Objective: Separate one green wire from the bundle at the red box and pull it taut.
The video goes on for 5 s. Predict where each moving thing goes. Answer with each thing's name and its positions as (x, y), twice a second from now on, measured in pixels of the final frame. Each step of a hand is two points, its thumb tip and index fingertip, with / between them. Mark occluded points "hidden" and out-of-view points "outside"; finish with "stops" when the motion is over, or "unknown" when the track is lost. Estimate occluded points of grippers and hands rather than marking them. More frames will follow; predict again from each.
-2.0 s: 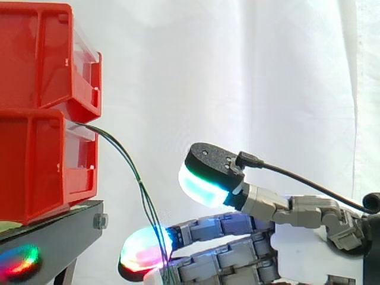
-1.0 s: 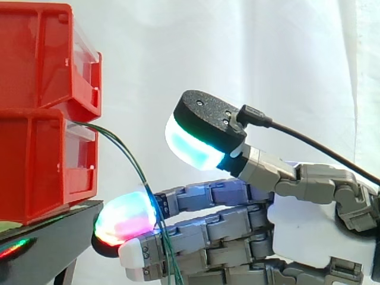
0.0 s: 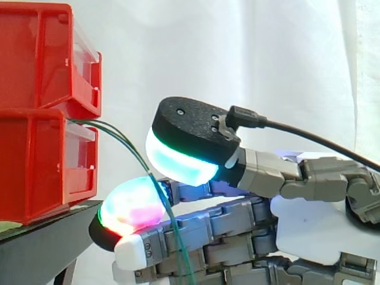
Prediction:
bundle of green wires: (157, 186) (156, 186) (156, 185) (161, 186) (169, 185) (181, 183) (205, 168) (212, 161) (222, 147) (232, 137) (235, 134)
five-fingered robot hand: (154, 157)/(118, 205) (154, 147)/(119, 211) (146, 156)/(115, 205) (140, 159)/(115, 198) (139, 142)/(116, 186) (150, 144)/(131, 188) (164, 134)/(147, 167) (172, 127)/(156, 160) (179, 111)/(167, 148) (185, 105)/(175, 138) (187, 104)/(180, 138)

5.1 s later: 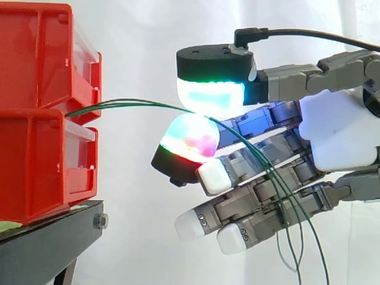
bundle of green wires: (235, 134) (235, 133) (242, 125) (251, 116) (259, 106) (261, 102) stops
five-fingered robot hand: (188, 104)/(181, 138) (190, 107)/(181, 136) (204, 103)/(198, 133) (221, 97)/(220, 128) (238, 91)/(242, 124) (244, 90)/(246, 121) (244, 75)/(246, 120) (244, 76)/(246, 121) (248, 92)/(246, 122) (245, 87)/(247, 121) (241, 86)/(247, 122)

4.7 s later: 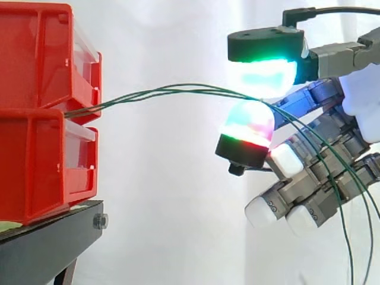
bundle of green wires: (262, 102) (263, 103) (263, 104) (264, 103) (268, 97) (271, 100) (273, 97) (273, 93) (270, 78) (267, 94) (264, 105)
five-fingered robot hand: (239, 85)/(247, 121) (242, 87)/(247, 122) (244, 85)/(248, 122) (245, 76)/(251, 122) (265, 80)/(273, 123) (281, 91)/(288, 125) (290, 89)/(293, 122) (291, 85)/(293, 119) (295, 77)/(287, 107) (283, 72)/(275, 121) (271, 66)/(264, 131)

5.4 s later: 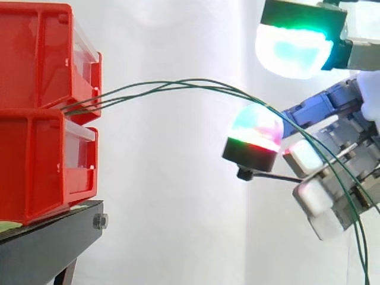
bundle of green wires: (262, 103) (261, 97) (261, 96) (261, 100) (261, 102) (261, 103) (263, 102) (266, 99) stops
five-fingered robot hand: (267, 58)/(256, 125) (261, 56)/(246, 119) (256, 82)/(249, 116) (248, 84)/(251, 120) (255, 74)/(251, 123) (252, 90)/(253, 123) (265, 91)/(255, 123) (257, 84)/(262, 120) (268, 91)/(265, 121) (274, 92)/(267, 121) (262, 79)/(269, 121)

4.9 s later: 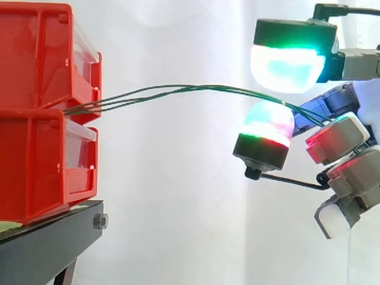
bundle of green wires: (268, 98) (270, 100) (269, 97) (269, 93) (267, 90) (268, 81) (266, 70) (262, 71) (258, 73) (256, 86) (252, 102)
five-fingered robot hand: (262, 76)/(268, 121) (263, 88)/(271, 122) (265, 85)/(268, 123) (266, 81)/(266, 124) (265, 77)/(262, 127) (268, 64)/(272, 110) (277, 54)/(280, 90) (264, 55)/(267, 94) (252, 56)/(257, 96) (243, 69)/(252, 108) (235, 87)/(242, 122)

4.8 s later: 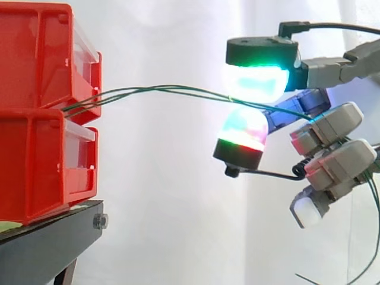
bundle of green wires: (252, 105) (252, 97) (252, 88) (252, 91) (252, 88) (252, 88) (252, 88) (252, 89) (252, 90) (252, 90) (252, 87)
five-fingered robot hand: (235, 89)/(243, 127) (235, 84)/(241, 115) (232, 75)/(239, 106) (238, 77)/(239, 108) (235, 71)/(238, 106) (231, 74)/(241, 105) (235, 74)/(240, 105) (238, 76)/(239, 104) (241, 77)/(238, 103) (244, 78)/(236, 102) (239, 69)/(239, 102)

